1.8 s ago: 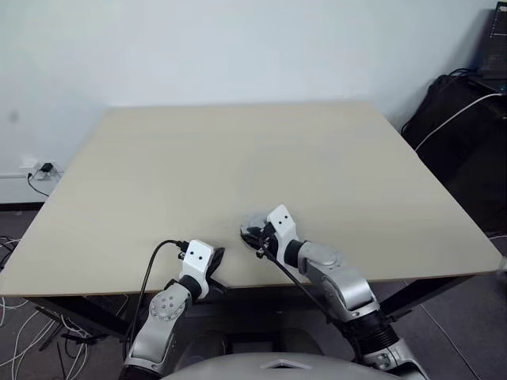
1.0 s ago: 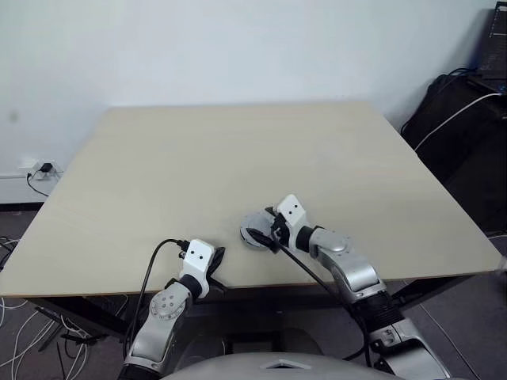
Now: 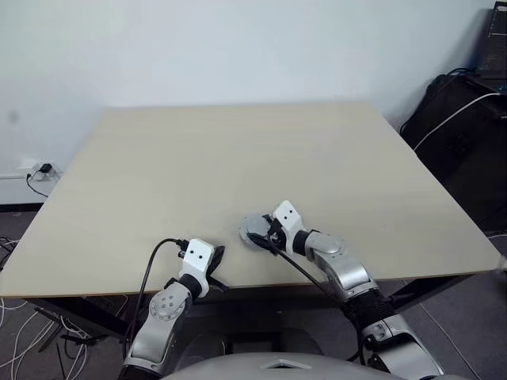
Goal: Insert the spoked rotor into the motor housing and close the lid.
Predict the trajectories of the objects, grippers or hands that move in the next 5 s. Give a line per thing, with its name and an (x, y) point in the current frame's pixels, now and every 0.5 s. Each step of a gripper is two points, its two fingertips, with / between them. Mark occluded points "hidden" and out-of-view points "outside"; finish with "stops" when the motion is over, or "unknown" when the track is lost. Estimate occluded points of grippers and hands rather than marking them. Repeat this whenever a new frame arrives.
left gripper: (221, 246)/(224, 247) (221, 245)/(224, 246) (221, 247)/(224, 247) (221, 247)/(224, 247) (235, 224)/(238, 225) (244, 216)/(247, 218) (245, 224)/(247, 226) stops
right gripper: (246, 234)/(263, 215) (246, 233)/(261, 215) (246, 234)/(261, 215) (246, 234)/(262, 215) (246, 235)/(262, 216) (246, 235)/(261, 216) (246, 236)/(263, 217) (251, 239)/(272, 221) (269, 232)/(290, 225) (270, 230)/(289, 234) (264, 227)/(279, 239)

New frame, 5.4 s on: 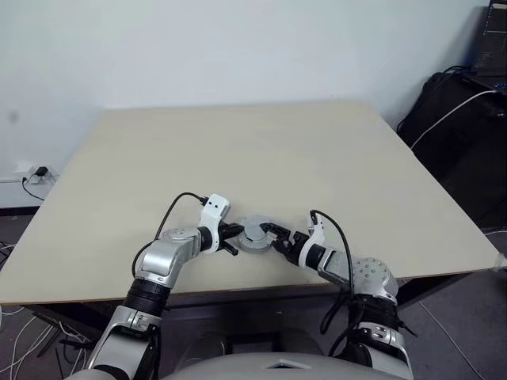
gray round lid: (255, 230) (254, 230) (254, 229) (253, 229) (261, 219) (253, 206) (241, 219) (230, 232) (223, 230) (215, 214) (211, 186)
gray motor housing: (255, 236) (254, 235) (254, 235) (253, 234) (261, 225) (253, 211) (241, 226) (230, 238) (223, 236) (215, 219) (211, 190)
left gripper: (242, 226)/(244, 229) (240, 226)/(243, 229) (238, 226)/(241, 228) (238, 225)/(240, 227) (209, 222)/(212, 224) (228, 235)/(231, 237) (225, 227)/(226, 240) (227, 225)/(226, 243) (225, 220)/(223, 235) (216, 205)/(215, 217) (212, 177)/(212, 188)
right gripper: (259, 225)/(272, 243) (259, 228)/(269, 244) (261, 231)/(268, 243) (261, 234)/(267, 242) (272, 226)/(274, 236) (265, 213)/(267, 224) (253, 225)/(256, 236) (243, 237)/(247, 248) (242, 239)/(251, 248) (249, 234)/(266, 235) (254, 233)/(280, 215)

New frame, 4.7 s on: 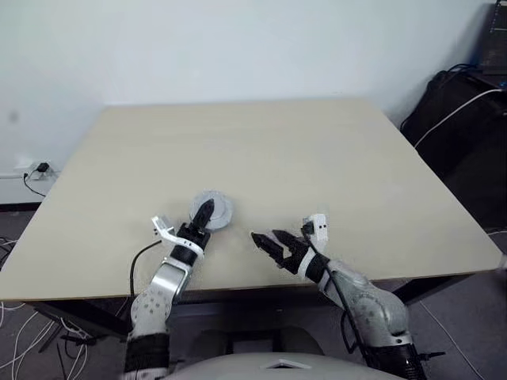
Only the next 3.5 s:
gray round lid: (212, 208) (210, 186) (209, 188) (205, 199) (209, 201) stops
gray motor housing: (212, 213) (210, 190) (209, 192) (205, 203) (209, 206) stops
left gripper: (212, 199)/(212, 211) (212, 177)/(212, 187) (210, 177)/(211, 188) (203, 194)/(210, 206) (180, 229)/(208, 229) (171, 225)/(203, 225) (175, 225)/(207, 225) (177, 227)/(209, 227)
right gripper: (251, 232)/(273, 230) (255, 235)/(280, 217) (255, 240)/(281, 223) (258, 241)/(283, 226) (277, 232)/(306, 226) (303, 230)/(335, 231) (299, 237)/(330, 238) (298, 238)/(328, 239)

